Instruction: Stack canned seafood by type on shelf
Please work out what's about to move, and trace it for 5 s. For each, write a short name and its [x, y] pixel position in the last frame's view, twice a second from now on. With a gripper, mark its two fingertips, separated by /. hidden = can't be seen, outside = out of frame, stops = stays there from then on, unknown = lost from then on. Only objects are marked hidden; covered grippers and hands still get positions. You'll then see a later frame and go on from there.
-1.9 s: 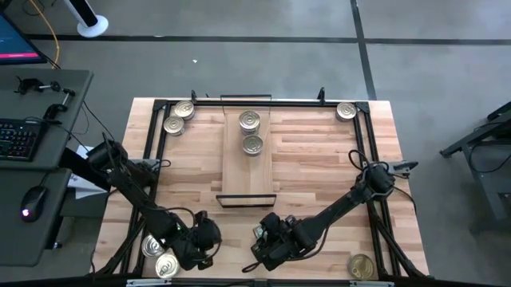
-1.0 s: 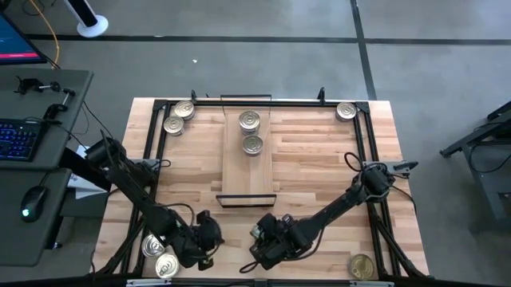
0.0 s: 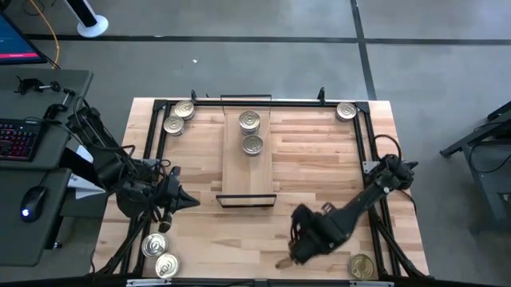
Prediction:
gold-lidded can with green label: hidden hidden [271, 161] [255, 166] stops
silver can with blue label: [167, 265] [167, 265] [167, 265] [167, 265] [167, 265] [167, 265] [167, 265] [174, 263] [202, 253] [229, 242] [227, 243]
robot's left gripper: [200, 204]/[200, 204] [199, 204]/[199, 204] [208, 156]/[208, 156] [218, 137]/[218, 137] [206, 135]/[206, 135] [200, 169]/[200, 169] [174, 251]/[174, 251] [169, 267]/[169, 267] [215, 242]/[215, 242] [234, 246]/[234, 246] [212, 246]/[212, 246]
robot's right gripper: [306, 228]/[311, 223] [307, 180]/[312, 178] [276, 160]/[278, 160] [257, 164]/[260, 164] [255, 158]/[262, 156] [282, 153]/[289, 146] [304, 183]/[304, 183] [302, 186]/[302, 186] [305, 206]/[305, 206] [288, 235]/[288, 235] [251, 247]/[251, 247]

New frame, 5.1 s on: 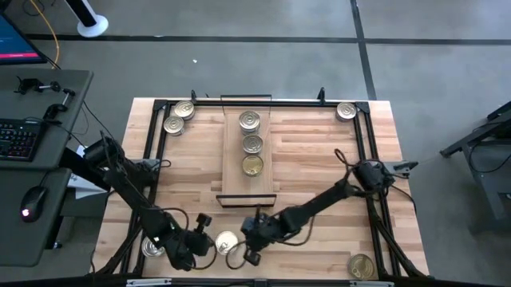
silver can with blue label: [227, 243] [227, 243] [226, 244] [223, 249] [224, 251] [221, 252] [220, 251] [220, 250] [220, 235] [221, 215] [223, 196]
robot's left gripper: [212, 245]/[212, 245] [215, 243]/[215, 243] [218, 247]/[218, 247] [219, 241]/[219, 241] [204, 230]/[204, 230] [198, 234]/[198, 234] [199, 238]/[199, 238] [204, 233]/[204, 233] [205, 234]/[205, 234] [198, 205]/[198, 205] [192, 192]/[192, 192]
robot's right gripper: [246, 244]/[246, 244] [243, 238]/[243, 238] [239, 241]/[239, 241] [232, 248]/[232, 248] [226, 247]/[226, 246] [229, 257]/[222, 241] [229, 259]/[222, 243] [226, 253]/[220, 240] [225, 252]/[221, 241] [228, 249]/[224, 238] [228, 204]/[227, 192]

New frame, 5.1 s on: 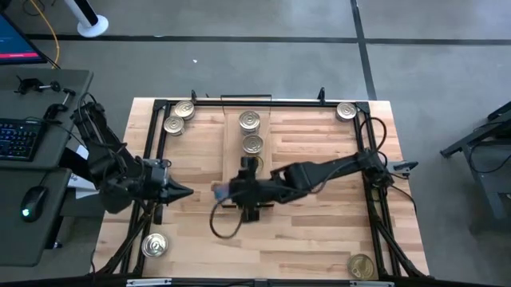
silver can with blue label: [223, 192] hidden [268, 155] [263, 152] [255, 147] [251, 145] stops
robot's left gripper: [193, 192]/[193, 192] [199, 196]/[199, 196] [203, 200]/[203, 200] [217, 183]/[217, 183] [211, 162]/[211, 162] [202, 144]/[202, 144] [212, 149]/[212, 149] [211, 146]/[211, 146] [211, 145]/[211, 145] [211, 145]/[211, 145] [212, 152]/[212, 152]
robot's right gripper: [232, 193]/[232, 181] [264, 168]/[265, 158] [279, 168]/[281, 158] [257, 146]/[258, 136] [254, 143]/[253, 134] [255, 141]/[255, 132] [253, 144]/[253, 134] [256, 144]/[256, 134] [257, 148]/[255, 135] [262, 146]/[260, 130] [277, 155]/[276, 137]

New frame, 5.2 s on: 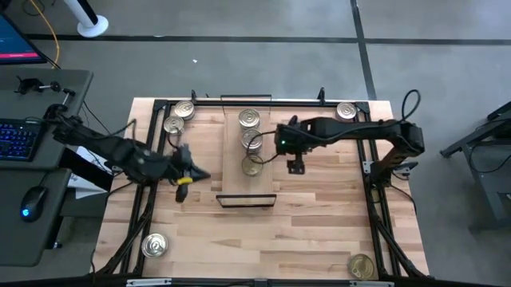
gold-lidded can with green label: [361, 266] [361, 266] [361, 266] [361, 266] [352, 262] [301, 238] [286, 229] [285, 228] [285, 229] [284, 232] [283, 235]
robot's left gripper: [210, 177]/[210, 177] [213, 200]/[213, 200] [218, 191]/[218, 191] [211, 221]/[211, 221] [218, 247]/[218, 247] [244, 251]/[244, 251] [269, 238]/[269, 238] [280, 226]/[280, 226] [277, 234]/[277, 234] [274, 238]/[274, 238] [269, 241]/[269, 241]
robot's right gripper: [288, 163]/[288, 146] [311, 197]/[312, 182] [344, 242]/[344, 241] [364, 268]/[364, 268] [359, 265]/[359, 265] [299, 238]/[299, 238] [289, 245]/[289, 245] [309, 227]/[309, 227] [299, 225]/[299, 225] [292, 231]/[292, 231] [284, 240]/[284, 240]

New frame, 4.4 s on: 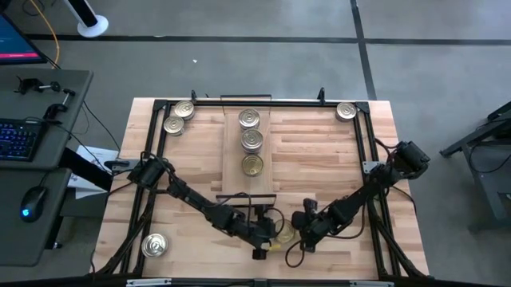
gold-lidded can with green label: [284, 231] [283, 234] [282, 237] [280, 240] hidden hidden hidden hidden [271, 156] [262, 158] [254, 159]
robot's left gripper: [276, 235]/[276, 235] [270, 242]/[270, 242] [260, 237]/[260, 237] [234, 227]/[234, 227] [236, 225]/[236, 225] [239, 229]/[239, 229] [230, 210]/[230, 210] [207, 185]/[207, 185] [205, 194]/[205, 194] [208, 168]/[208, 168] [211, 151]/[211, 151]
robot's right gripper: [294, 228]/[294, 228] [286, 242]/[286, 242] [282, 244]/[282, 244] [279, 240]/[283, 235] [278, 244]/[291, 239] [276, 242]/[289, 238] [279, 242]/[286, 239] [310, 223]/[316, 220] [288, 172]/[292, 172] [262, 159]/[264, 160] [253, 158]/[255, 159]

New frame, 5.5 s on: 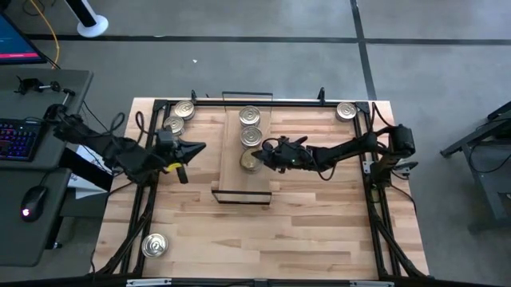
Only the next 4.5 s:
robot's left gripper: [206, 144]/[206, 144] [195, 137]/[195, 137] [195, 137]/[195, 137] [194, 137]/[194, 137] [194, 137]/[194, 137] [194, 137]/[194, 137] [193, 133]/[193, 133] [193, 132]/[193, 132] [200, 149]/[200, 149] [218, 210]/[218, 210]
robot's right gripper: [251, 155]/[257, 160] [248, 155]/[256, 161] [248, 157]/[258, 161] [251, 156]/[260, 160] [262, 159]/[273, 159] [314, 130]/[318, 131] [342, 106]/[342, 106] [344, 113]/[344, 113] [331, 137]/[331, 137] [319, 186]/[319, 186]

